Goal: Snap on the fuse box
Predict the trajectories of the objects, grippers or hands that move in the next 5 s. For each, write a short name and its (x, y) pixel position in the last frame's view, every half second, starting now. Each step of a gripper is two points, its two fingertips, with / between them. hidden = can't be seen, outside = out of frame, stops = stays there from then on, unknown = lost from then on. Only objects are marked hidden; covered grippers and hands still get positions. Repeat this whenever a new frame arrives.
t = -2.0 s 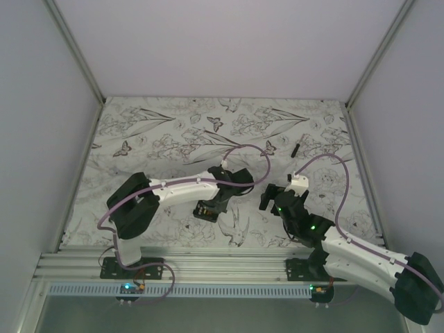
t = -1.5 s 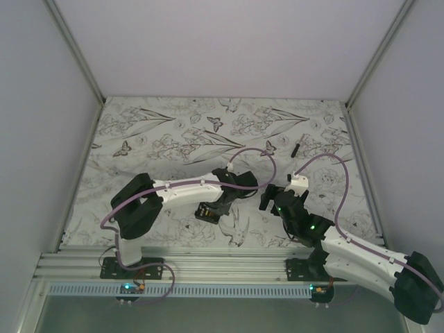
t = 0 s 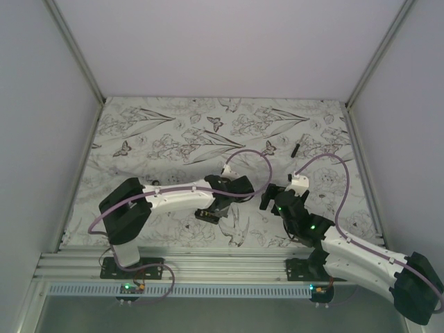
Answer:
robot's left gripper: (214, 212)/(215, 212) (214, 212)/(215, 213) (214, 212)/(215, 213) (213, 215)/(214, 215) (215, 213)/(215, 214) (214, 214)/(215, 214) (215, 213)/(216, 213) (216, 207)/(224, 209) (184, 212)/(199, 211) (198, 218)/(212, 215) (201, 214)/(214, 210)
robot's right gripper: (263, 195)/(286, 199) (263, 195)/(286, 199) (263, 195)/(286, 199) (263, 196)/(286, 200) (263, 196)/(286, 200) (263, 198)/(285, 201) (262, 198)/(285, 201) (258, 197)/(281, 199) (240, 202)/(261, 199) (235, 203)/(250, 201) (225, 203)/(231, 201)

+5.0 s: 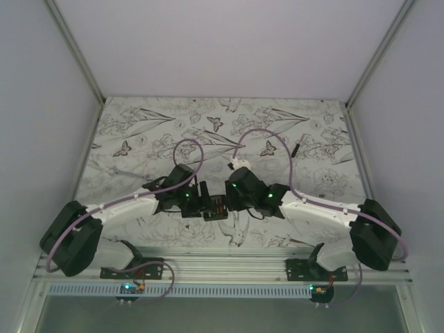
robot's left gripper: (201, 215)/(215, 211) (196, 213)/(209, 209) (202, 215)/(211, 212) (203, 215)/(210, 213) (204, 215)/(209, 213) (204, 215)/(210, 213) (204, 214)/(211, 212) (203, 215)/(211, 212) (204, 216)/(211, 214) (204, 216)/(211, 213) (195, 208)/(209, 205)
robot's right gripper: (226, 203)/(233, 201) (222, 208)/(223, 208) (221, 210)/(221, 210) (222, 213)/(222, 213) (222, 213)/(222, 213) (222, 211)/(222, 211) (221, 202)/(224, 201) (224, 210)/(225, 209) (224, 210)/(224, 210) (226, 208)/(228, 208) (233, 183)/(256, 178)

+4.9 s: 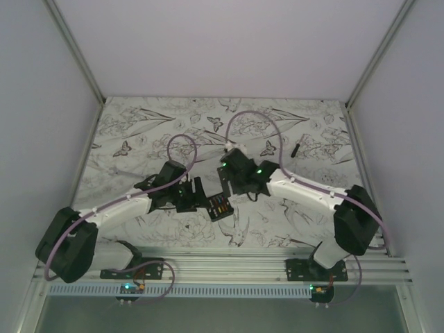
black fuse box base: (219, 207) (219, 207) (219, 207) (219, 207) (219, 207) (219, 207) (219, 207) (219, 207) (219, 207) (217, 205) (214, 196)
clear plastic fuse box cover: hidden (273, 169) (271, 169) (271, 169) (269, 173) (263, 183) stops
robot's left gripper: (197, 209)/(210, 206) (190, 208)/(207, 204) (188, 207)/(206, 203) (188, 209)/(206, 205) (188, 209)/(206, 205) (188, 209)/(206, 205) (188, 209)/(206, 205) (210, 193)/(223, 196) (214, 187)/(224, 192) (217, 192)/(221, 194) (204, 188)/(206, 189)
robot's right gripper: (227, 191)/(247, 185) (261, 169)/(284, 167) (258, 169)/(279, 166) (259, 169)/(280, 166) (256, 174)/(276, 170) (247, 189)/(269, 184) (261, 179)/(283, 183) (263, 183)/(285, 189) (263, 185)/(284, 191) (262, 186)/(283, 191) (261, 180)/(283, 186)

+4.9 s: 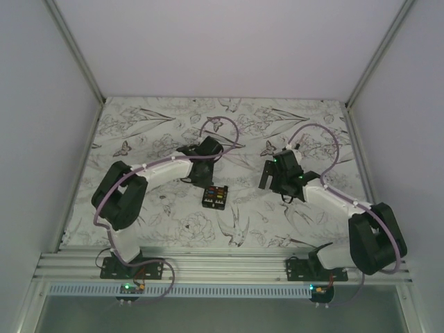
clear plastic fuse box cover: (266, 184) (266, 184) (266, 184) (266, 184) (266, 184) (266, 184) (266, 184) (266, 184) (263, 182) (242, 180) (226, 185)
robot's left gripper: (206, 188)/(207, 188) (197, 188)/(206, 188) (179, 201)/(198, 198) (179, 202)/(199, 199) (177, 202)/(198, 200) (175, 204)/(196, 202) (175, 204)/(196, 202) (175, 204)/(196, 203) (175, 204)/(196, 202) (176, 206)/(192, 202) (187, 201)/(202, 197)
robot's right gripper: (262, 184)/(283, 190) (256, 163)/(277, 167) (240, 162)/(261, 161) (234, 179)/(254, 175) (240, 190)/(262, 185) (262, 184)/(284, 194) (265, 187)/(285, 200) (264, 186)/(283, 198) (260, 187)/(280, 196) (227, 178)/(250, 182) (219, 184)/(241, 186)

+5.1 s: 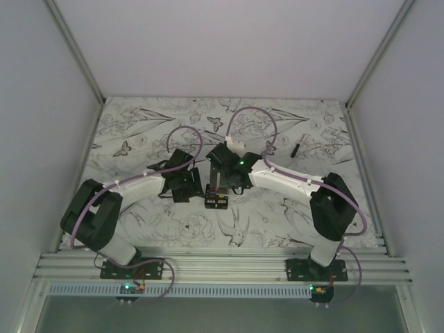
clear plastic fuse box cover: (223, 187) (219, 191) (218, 192) stops
robot's left gripper: (189, 201)/(204, 196) (177, 204)/(193, 195) (175, 204)/(192, 195) (175, 204)/(192, 195) (175, 204)/(192, 195) (175, 204)/(192, 195) (175, 204)/(192, 195) (175, 204)/(192, 195) (176, 205)/(192, 195) (186, 208)/(200, 201) (200, 202)/(206, 200)
robot's right gripper: (216, 184)/(238, 185) (206, 188)/(229, 187) (206, 192)/(229, 191) (207, 193)/(229, 193) (207, 194)/(229, 193) (208, 193)/(230, 192) (206, 193)/(229, 192) (206, 194)/(229, 193) (206, 195)/(230, 194) (208, 192)/(232, 191) (226, 195)/(237, 195)

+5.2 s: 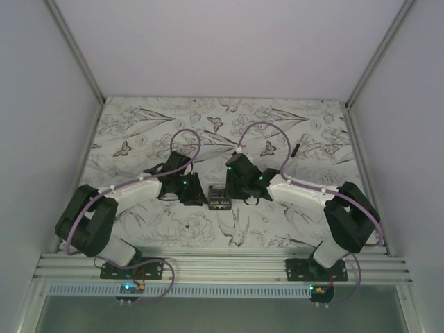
clear plastic fuse box cover: (220, 195) (220, 196) (221, 197) (221, 198) (221, 199) (221, 200) (220, 203) stops
robot's left gripper: (203, 204)/(208, 202) (206, 204)/(210, 202) (208, 206)/(211, 205) (205, 200)/(212, 198) (208, 198)/(212, 196) (210, 199)/(212, 198) (204, 209)/(210, 207) (208, 214)/(213, 213) (211, 215)/(214, 214) (212, 214)/(219, 213) (201, 198)/(211, 197)
robot's right gripper: (225, 195)/(231, 196) (223, 199)/(226, 199) (224, 199)/(229, 199) (227, 188)/(234, 187) (225, 190)/(231, 190) (227, 191)/(231, 191) (228, 202)/(234, 201) (228, 206)/(233, 205) (228, 206)/(232, 205) (225, 197)/(233, 196) (232, 204)/(244, 204)

